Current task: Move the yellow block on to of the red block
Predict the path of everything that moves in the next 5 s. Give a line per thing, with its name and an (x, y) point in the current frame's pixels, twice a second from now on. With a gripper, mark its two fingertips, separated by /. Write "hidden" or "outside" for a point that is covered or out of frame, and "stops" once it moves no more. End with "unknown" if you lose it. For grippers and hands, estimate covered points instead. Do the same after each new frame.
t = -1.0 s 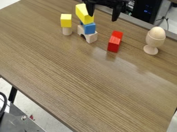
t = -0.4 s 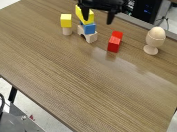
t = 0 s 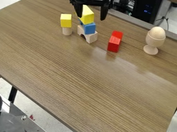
long yellow block: (85, 14) (85, 14) (85, 14) (85, 14) (85, 14) (88, 14) (96, 13) (108, 22) (116, 31) (117, 31) (114, 34)
black gripper: (80, 17)/(102, 20) (74, 13)/(97, 16) (71, 10)/(93, 11) (73, 11)/(94, 12) (75, 14)/(95, 14) (81, 16)/(94, 16) (88, 15)/(103, 15) (100, 23)/(115, 25) (109, 32)/(123, 35) (110, 32)/(124, 35) (106, 34)/(121, 37)

